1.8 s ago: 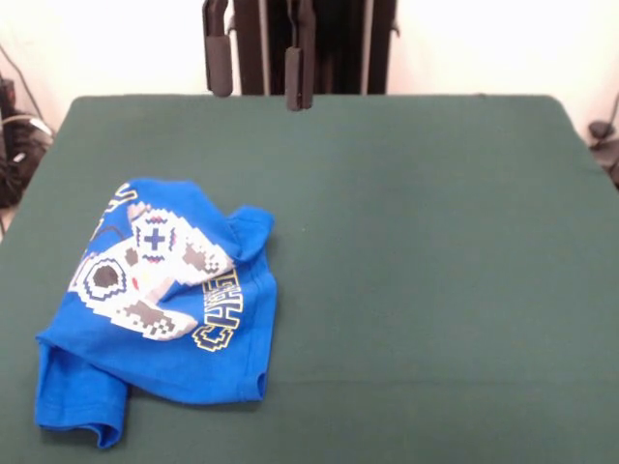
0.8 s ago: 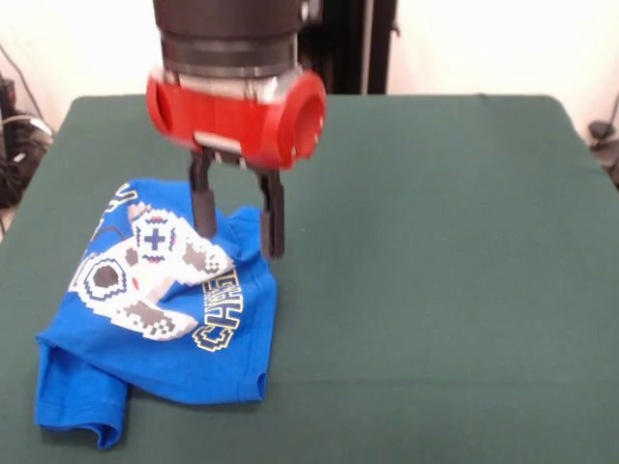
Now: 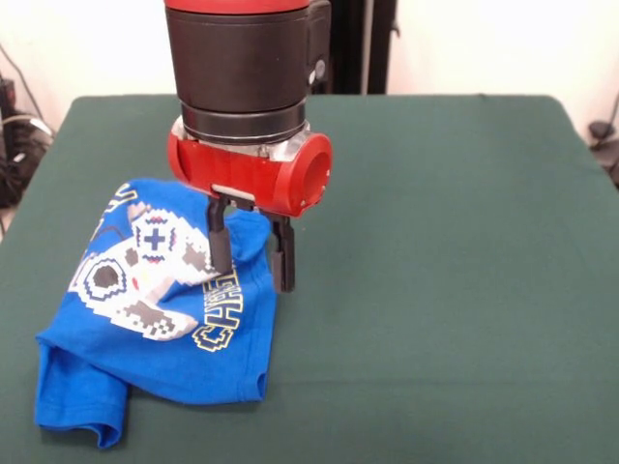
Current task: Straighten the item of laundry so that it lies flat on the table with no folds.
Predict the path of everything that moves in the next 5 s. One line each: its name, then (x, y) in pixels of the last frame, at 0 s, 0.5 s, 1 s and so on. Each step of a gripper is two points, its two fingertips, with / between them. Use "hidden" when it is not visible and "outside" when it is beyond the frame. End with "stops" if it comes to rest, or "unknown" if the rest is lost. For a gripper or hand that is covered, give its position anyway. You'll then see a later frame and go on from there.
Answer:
gripper: (274, 285)/(230, 269) (269, 301)/(225, 285) (280, 340)/(236, 324) (296, 357)/(254, 342) (309, 364)/(266, 350) (300, 394)/(257, 378) (281, 416)/(240, 399) (275, 416)/(234, 399) (228, 385)/(190, 368) (161, 360)/(129, 343) (179, 344)/(149, 328)

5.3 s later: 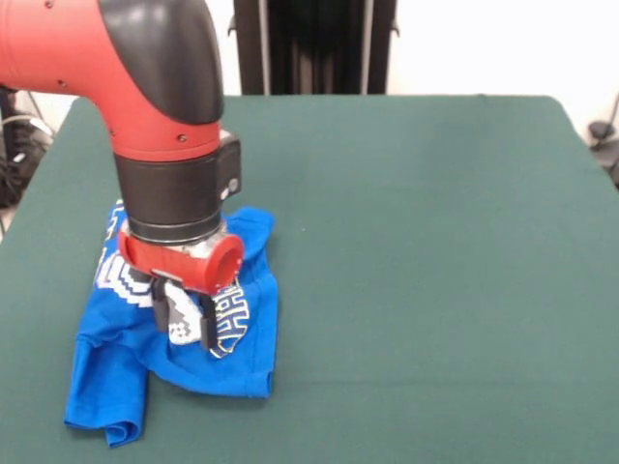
blue printed T-shirt: (176, 308) (180, 309) (179, 309) (178, 310) (181, 312) (186, 315) (195, 320) (199, 322) (225, 333) (286, 348) (345, 352)
gripper: (205, 342)/(173, 328) (239, 339)/(204, 326) (237, 340)/(201, 327) (234, 355)/(201, 342) (243, 361)/(209, 349) (264, 360)/(237, 351) (260, 355)/(260, 355) (261, 353)/(261, 353) (302, 325)/(302, 325) (397, 297)/(397, 297) (449, 278)/(449, 278)

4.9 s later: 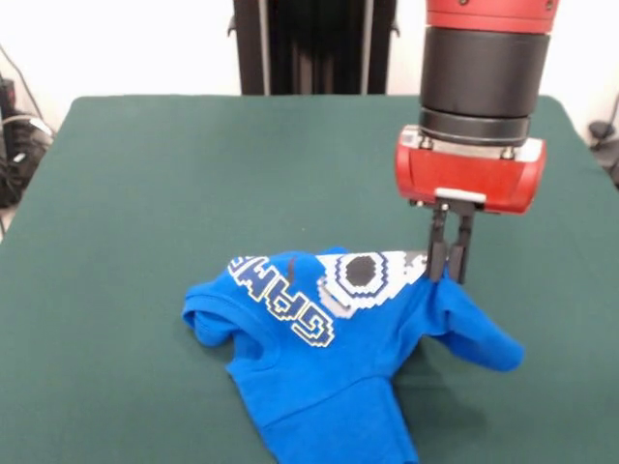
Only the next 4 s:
gripper: (445, 280)/(445, 280) (470, 281)/(423, 269) (456, 279)/(408, 265) (416, 281)/(370, 267) (325, 284)/(285, 267) (303, 276)/(267, 259) (317, 271)/(282, 254) (327, 271)/(293, 256) (355, 274)/(319, 259)

